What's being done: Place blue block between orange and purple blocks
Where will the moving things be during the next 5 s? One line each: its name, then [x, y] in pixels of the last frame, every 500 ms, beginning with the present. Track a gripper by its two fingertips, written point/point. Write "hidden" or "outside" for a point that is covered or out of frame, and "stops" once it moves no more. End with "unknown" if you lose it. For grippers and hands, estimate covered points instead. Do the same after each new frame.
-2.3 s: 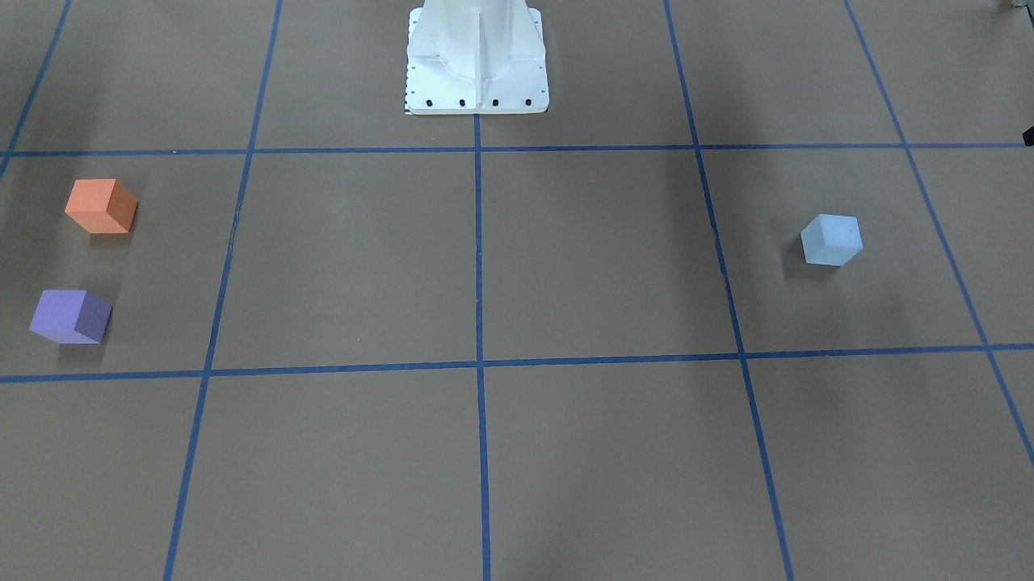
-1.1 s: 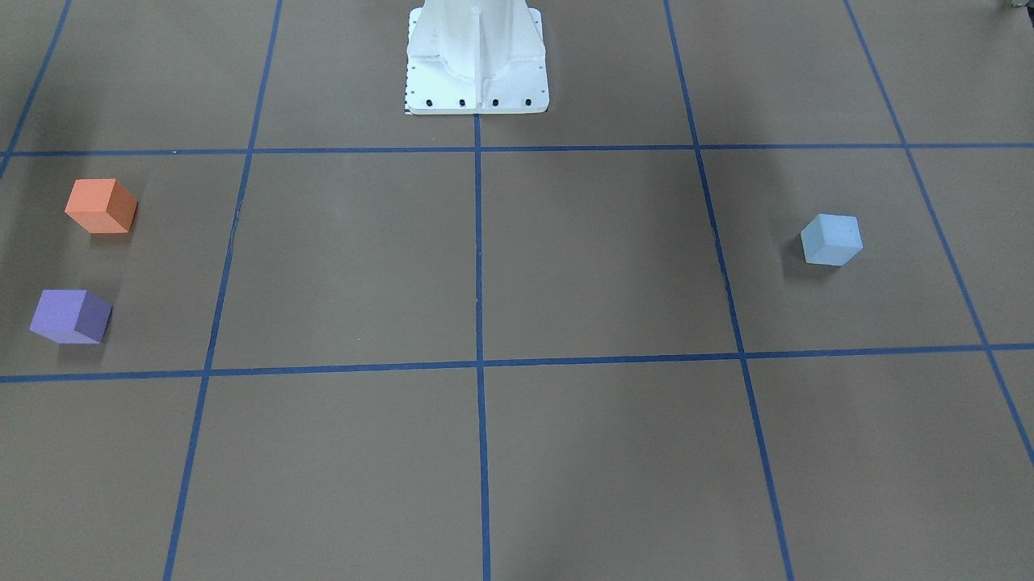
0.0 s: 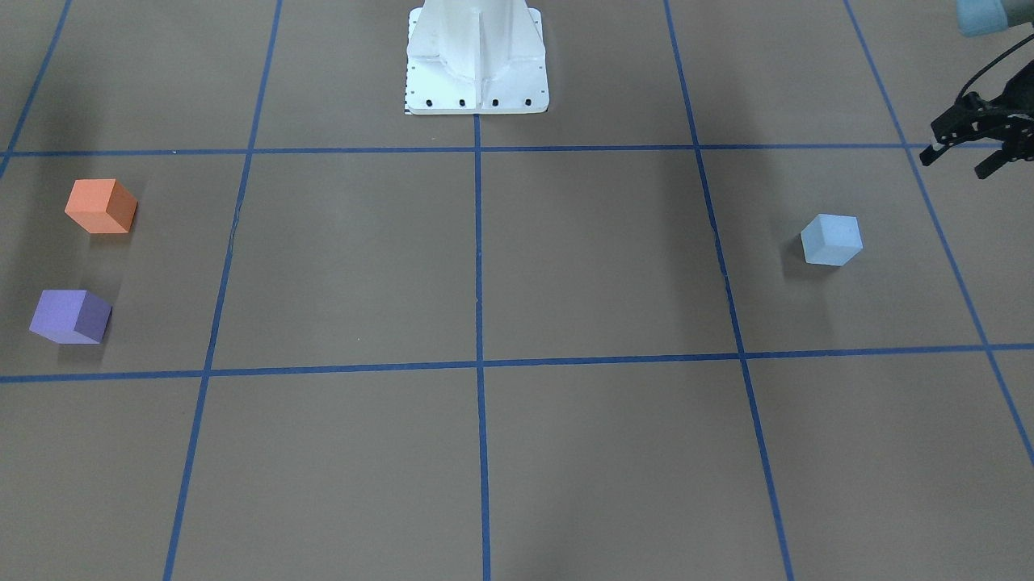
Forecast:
light blue block: [832, 240] [832, 240] [832, 240] [825, 239] [813, 235] [753, 238] [617, 251] [543, 262] [510, 270] [480, 278] [480, 278]
robot's left gripper: [983, 177]/[930, 164] [913, 196]/[864, 187] [862, 224]/[813, 217] [855, 251]/[805, 245] [837, 255]/[804, 251] [792, 247]/[757, 242] [663, 256]/[626, 253] [510, 279]/[473, 282] [505, 285]/[455, 289] [531, 288]/[470, 288] [699, 290]/[633, 280]

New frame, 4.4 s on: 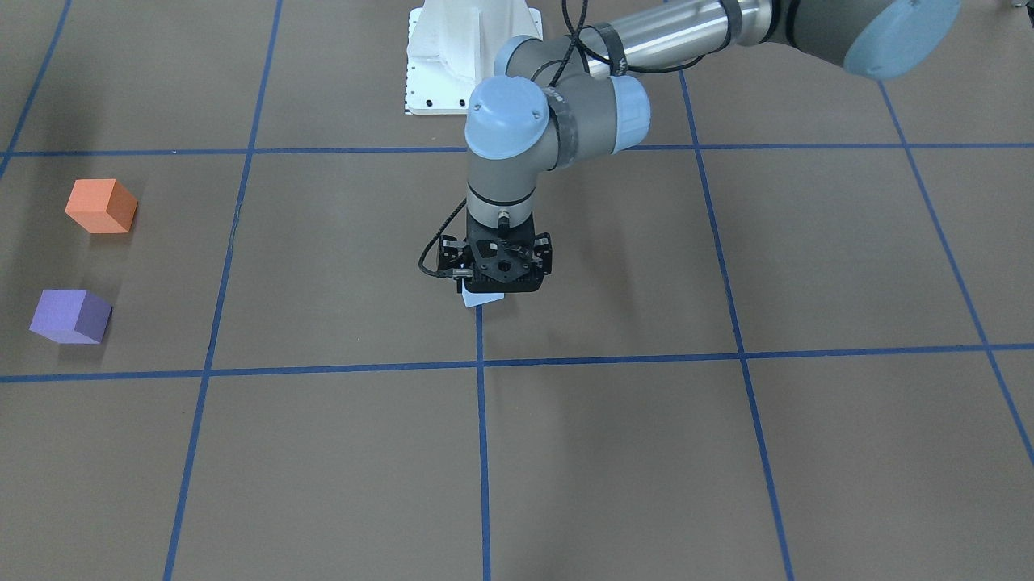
light blue block: [480, 278] [480, 278] [480, 278] [480, 278] [480, 278] [480, 278] [480, 278] [480, 278] [481, 279] [465, 279] [328, 281]
robot's left gripper: [522, 288]/[462, 289] [672, 290]/[607, 280] [854, 285]/[785, 278] [981, 263]/[912, 265] outside/[1028, 205] outside outside outside outside outside outside
robot's right gripper: outside outside outside [167, 216]/[105, 265] [389, 212]/[329, 250] [492, 236]/[435, 259] [506, 257]/[453, 275] [505, 267]/[454, 280] [508, 273]/[461, 284] [500, 276]/[465, 284] [439, 281]/[399, 292]

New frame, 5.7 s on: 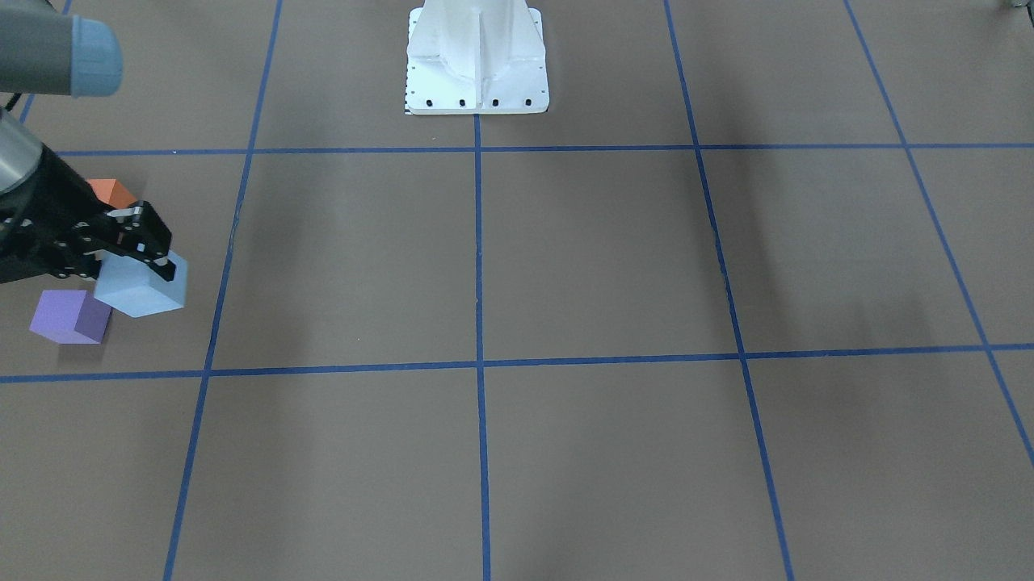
light blue block: [141, 282] [45, 255] [50, 247] [63, 242] [82, 240] [91, 247] stops
robot's right gripper: [180, 277]/[134, 288] [78, 251]/[33, 258] [61, 245]/[19, 246] [97, 242]/[57, 240] [117, 243]/[78, 243] [126, 252]/[86, 254] [122, 245]/[62, 250] [28, 239]/outside outside outside outside

